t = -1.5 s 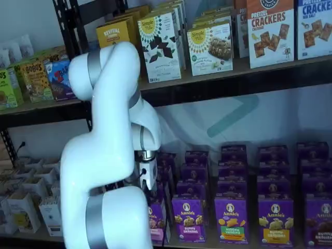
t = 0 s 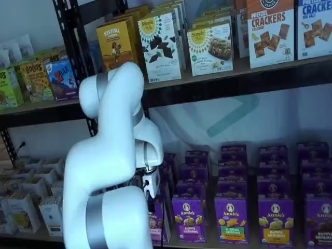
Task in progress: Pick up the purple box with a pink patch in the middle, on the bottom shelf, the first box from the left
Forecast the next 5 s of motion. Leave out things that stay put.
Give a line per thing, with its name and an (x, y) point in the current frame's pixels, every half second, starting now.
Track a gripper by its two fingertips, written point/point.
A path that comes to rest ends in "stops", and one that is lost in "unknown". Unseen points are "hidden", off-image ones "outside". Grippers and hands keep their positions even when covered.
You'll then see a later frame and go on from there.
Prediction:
purple box with pink patch: (151, 222) (151, 222) (151, 222) (151, 222) (151, 222) (151, 222) (151, 222) (152, 221) (152, 220) (151, 217) (150, 213)
gripper: (152, 210)/(158, 193) (154, 213)/(159, 197) (155, 216)/(160, 200) (155, 217)/(159, 203) (155, 217)/(159, 205) (155, 216)/(158, 207) (156, 215)/(158, 207) (156, 213)/(158, 207) (154, 213)/(156, 207) (153, 209)/(155, 202) (152, 204)/(154, 197)

